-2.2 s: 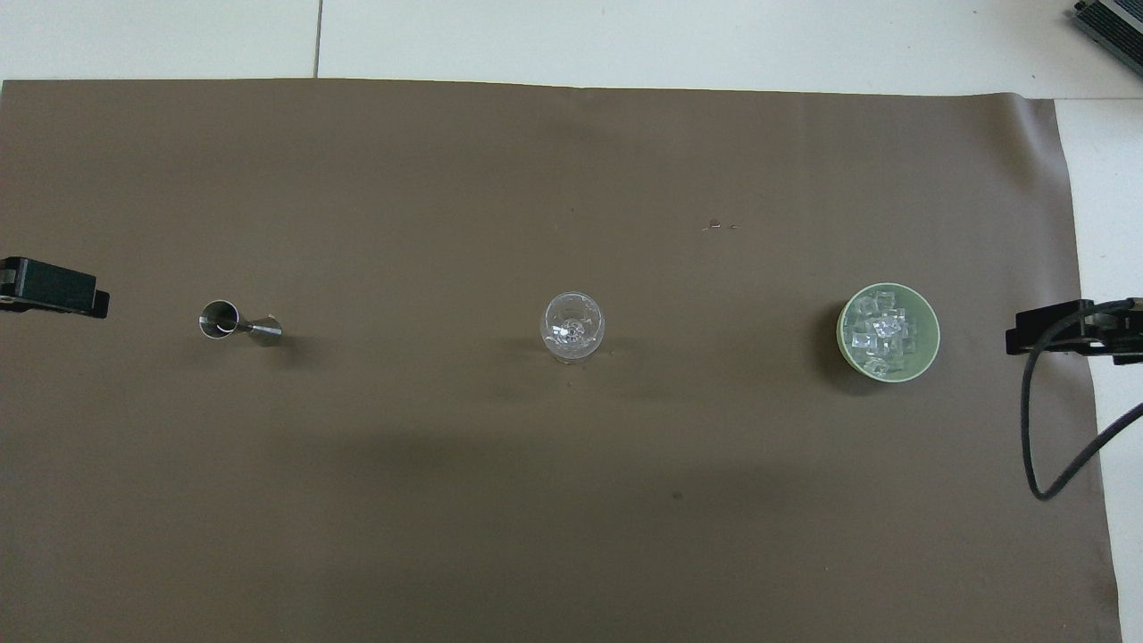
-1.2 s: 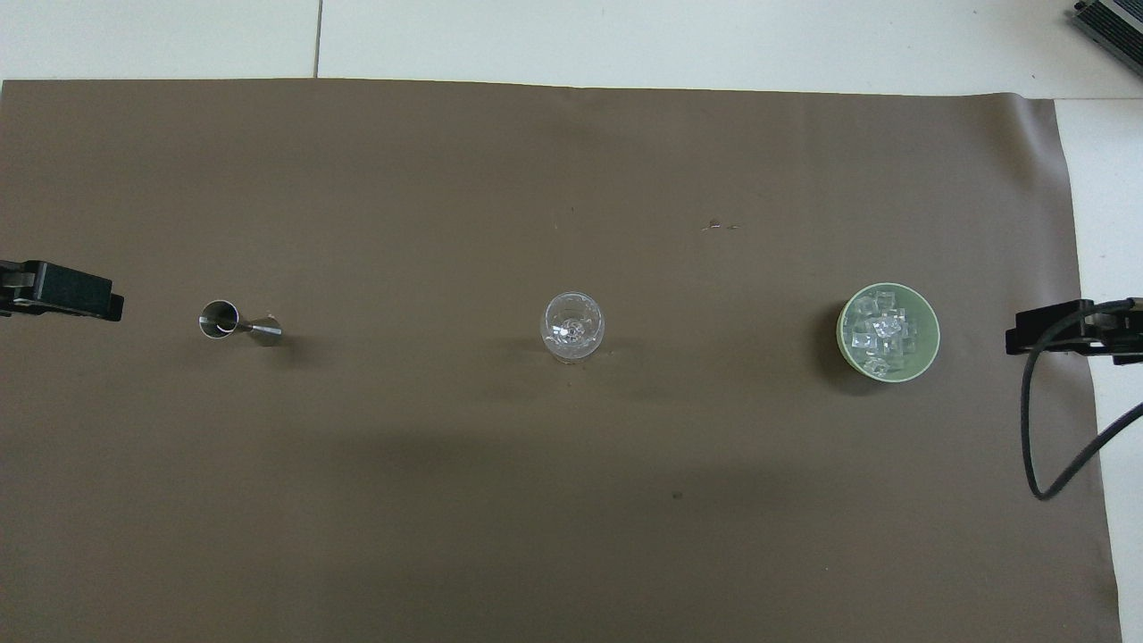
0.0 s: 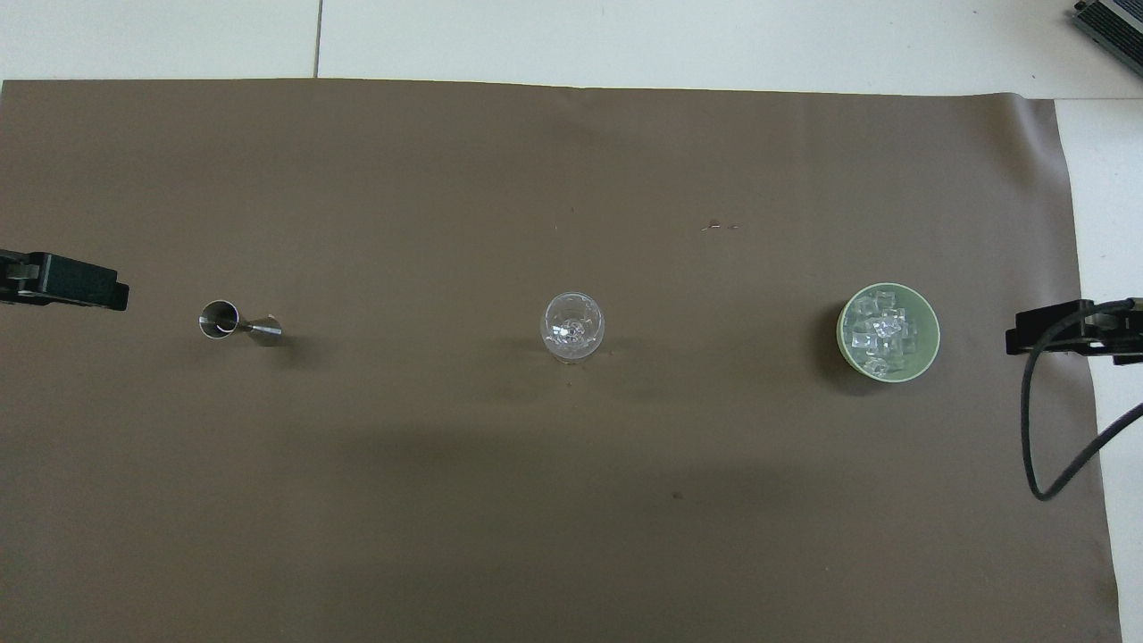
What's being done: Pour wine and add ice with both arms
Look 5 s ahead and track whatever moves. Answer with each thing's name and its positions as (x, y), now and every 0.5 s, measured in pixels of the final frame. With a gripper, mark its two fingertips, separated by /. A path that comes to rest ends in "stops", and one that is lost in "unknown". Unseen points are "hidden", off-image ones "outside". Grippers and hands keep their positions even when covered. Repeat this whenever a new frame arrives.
robot's left gripper: (117, 295)/(13, 291) (132, 283)/(33, 279) (141, 258)/(46, 255) (154, 227)/(62, 225) (172, 232)/(85, 230) (160, 225)/(78, 229) (173, 244)/(95, 249) (156, 242)/(85, 259) (165, 233)/(101, 265) (157, 211)/(114, 268) (125, 201)/(112, 275)

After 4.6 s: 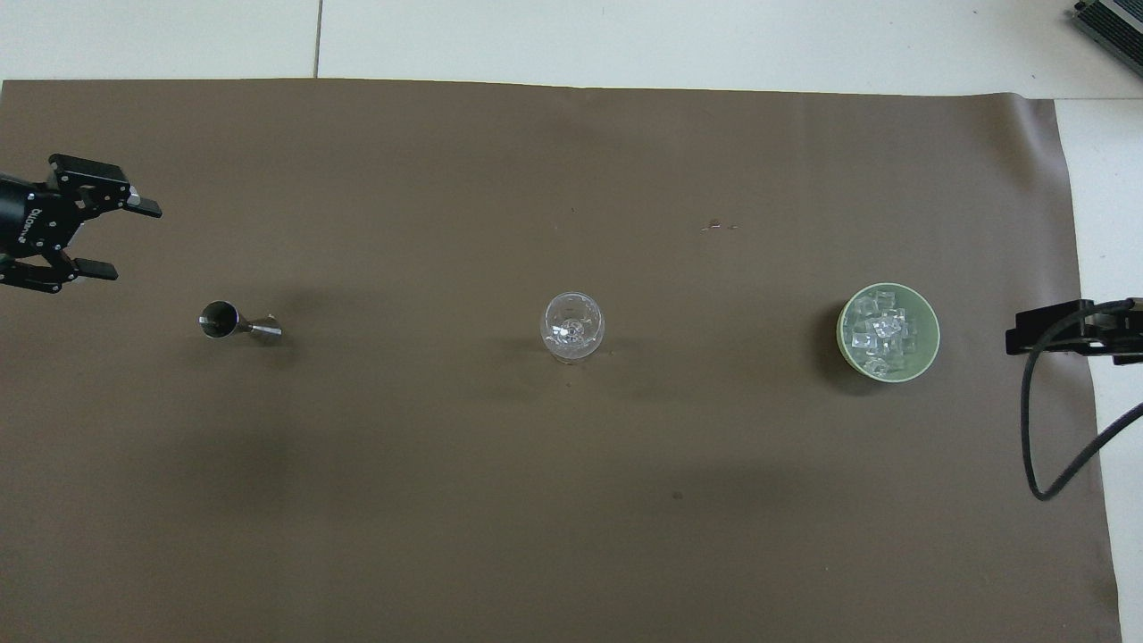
robot's left gripper: (148, 208)/(111, 269) (122, 202)/(113, 277) (138, 232)/(143, 302) (134, 267)/(148, 332) (180, 305)/(201, 365) (202, 318)/(230, 375) (223, 310)/(255, 364) (233, 306)/(270, 358) (233, 304)/(268, 349) (246, 312)/(259, 329) (243, 312)/(253, 323)

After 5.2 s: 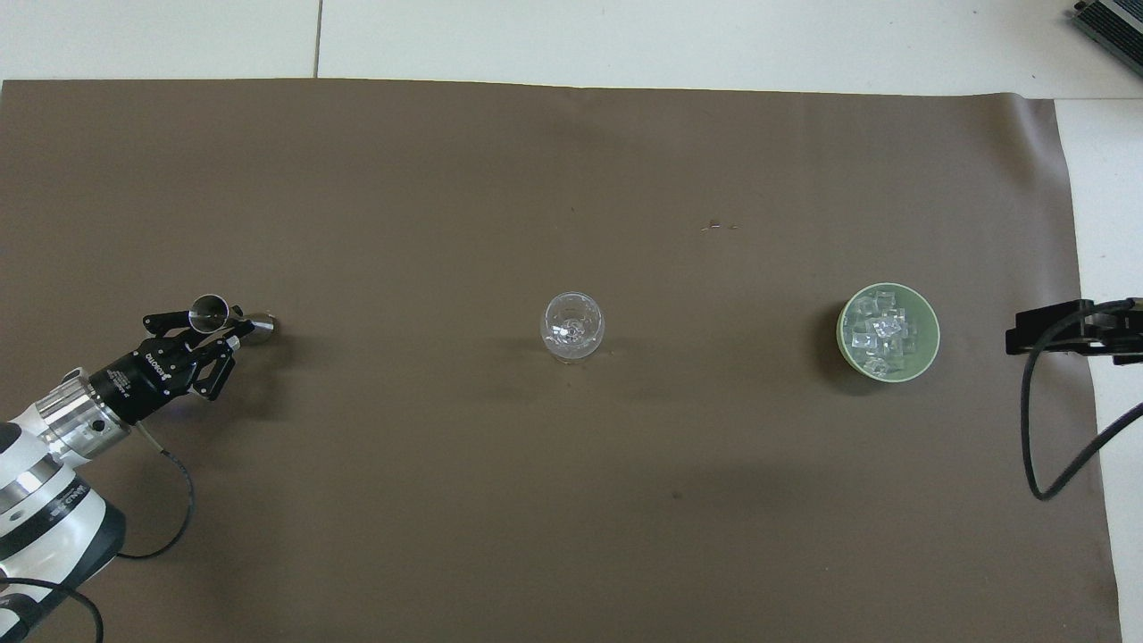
steel jigger: (230, 320) (227, 292) (287, 276) (379, 270) (433, 275) (469, 280) (493, 272) (504, 275) (512, 264) (511, 258) (513, 250)
robot's left gripper: (237, 308)/(247, 319) (233, 279)/(243, 291) (291, 265)/(303, 278) (381, 260)/(394, 274) (427, 263)/(442, 278) (464, 264)/(477, 280) (477, 247)/(487, 264) (488, 240)/(495, 257) (505, 239)/(508, 255) (506, 233)/(506, 248) (511, 224)/(509, 239)

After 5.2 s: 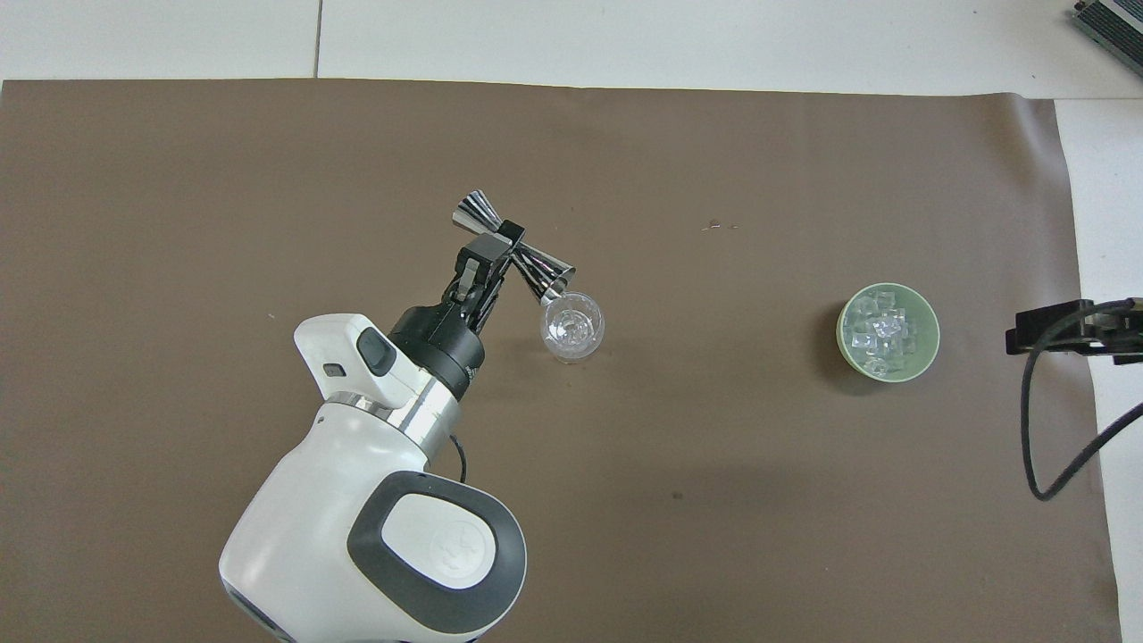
steel jigger: (514, 246) (507, 241) (516, 234) (527, 237) (538, 244) (536, 242) (505, 232) (470, 217) (452, 217) (423, 209) (381, 199)
robot's left gripper: (514, 222)/(510, 236) (510, 220)/(503, 232) (518, 207)/(509, 218) (535, 215)/(522, 222) (545, 222)/(531, 228) (544, 221)/(533, 230) (504, 209)/(499, 222) (467, 192)/(467, 207) (442, 194)/(446, 210) (410, 185)/(418, 202) (380, 179)/(389, 195)
robot's right gripper: (1117, 351)/(1016, 342) (1117, 351)/(1016, 342) (1117, 351)/(1016, 342) (1117, 351)/(1016, 342) (1117, 351)/(1016, 342) (1117, 351)/(1016, 342) (1117, 351)/(1016, 342) (1117, 351)/(1016, 342) (1117, 351)/(1016, 342) (1117, 351)/(1016, 342) (1067, 332)/(973, 338)

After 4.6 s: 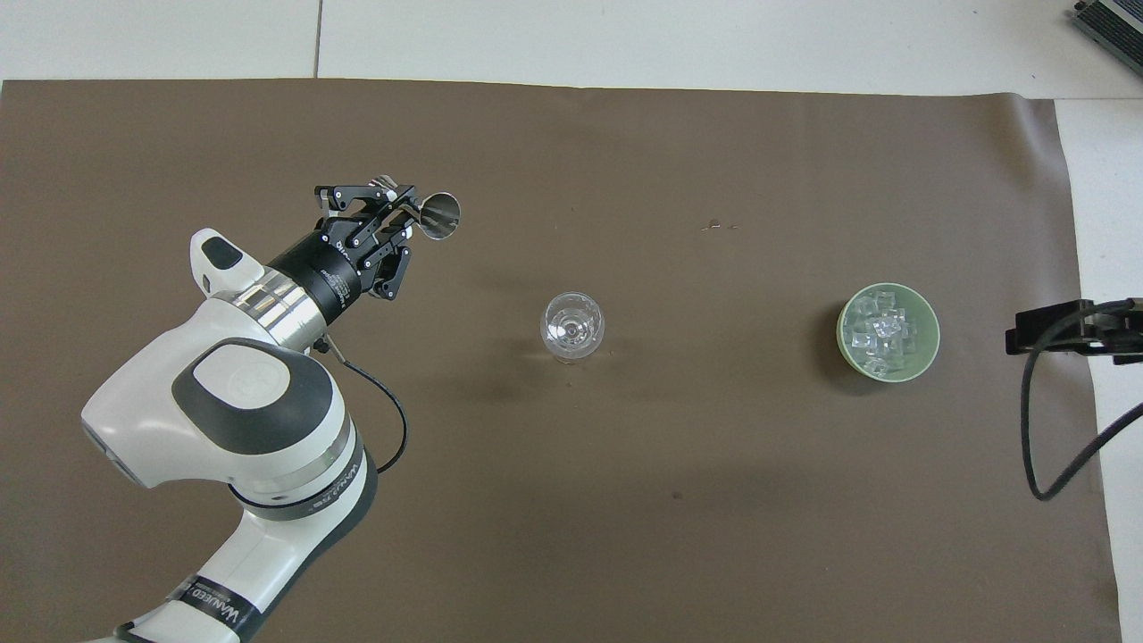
steel jigger: (418, 207) (373, 197) (330, 189) (292, 186) (237, 178) (212, 193) (202, 259) (210, 298) (227, 305) (235, 305) (226, 311)
robot's left gripper: (407, 184)/(415, 201) (367, 176)/(378, 192) (330, 186)/(343, 200) (293, 180)/(307, 192) (244, 174)/(256, 189) (224, 204)/(232, 219) (200, 270)/(206, 285) (226, 295)/(233, 308) (234, 299)/(242, 312) stops
robot's right gripper: (1117, 351)/(1016, 342) (1051, 335)/(961, 346) (996, 334)/(925, 370) (974, 305)/(917, 350) (938, 304)/(885, 344) (923, 312)/(881, 347) (909, 321)/(878, 347) (902, 325)/(877, 345) (897, 329)/(881, 342) stops

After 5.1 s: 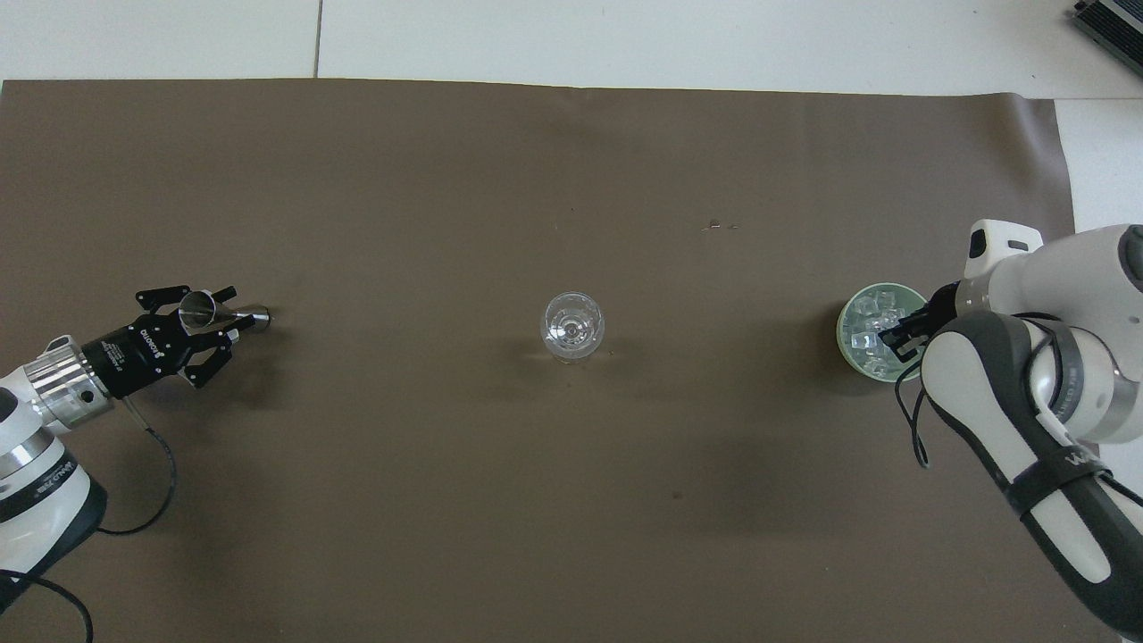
clear ice cube: (882, 338) (886, 317) (868, 296) (820, 281) (684, 286) (589, 294) (560, 309) (552, 311) (545, 314) (558, 328) (567, 334)
robot's left gripper: (232, 289)/(250, 315) (209, 282)/(244, 336) (185, 291)/(213, 352) (127, 270)/(148, 341) (78, 230)/(103, 306) (86, 214)/(90, 295) (67, 212)/(48, 293) (64, 214)/(16, 288) (98, 224)/(7, 267) (49, 259)/outside (31, 296)/outside
robot's right gripper: (898, 327)/(887, 335) (905, 311)/(890, 317) (893, 286)/(875, 287) (821, 295)/(802, 293) (714, 300)/(695, 295) (621, 305)/(603, 299) (595, 324)/(578, 318) (588, 319)/(571, 314) (576, 320)/(558, 315) (584, 323)/(551, 313) (608, 326)/(535, 304)

